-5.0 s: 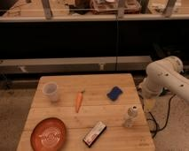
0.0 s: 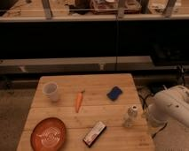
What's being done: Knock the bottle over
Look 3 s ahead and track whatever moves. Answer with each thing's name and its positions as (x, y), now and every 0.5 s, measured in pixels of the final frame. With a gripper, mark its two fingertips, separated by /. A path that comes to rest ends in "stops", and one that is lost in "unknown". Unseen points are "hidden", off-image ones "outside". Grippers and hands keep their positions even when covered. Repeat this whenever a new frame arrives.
clear plastic bottle: (131, 117) (131, 117) (131, 117) (131, 117) (131, 117) (129, 116) (124, 114)
robot's right gripper: (149, 134)/(142, 116) (148, 134)/(141, 119) (141, 128)/(138, 121) (140, 130)/(137, 123) (139, 130)/(135, 123) (137, 130)/(133, 122) (120, 123)/(120, 122)

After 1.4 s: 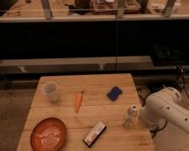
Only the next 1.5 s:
clear plastic bottle: (131, 117) (131, 117) (131, 117) (124, 114)
robot's right gripper: (141, 130)/(138, 123) (139, 130)/(135, 124) (138, 131)/(133, 122) (124, 124)/(123, 123)

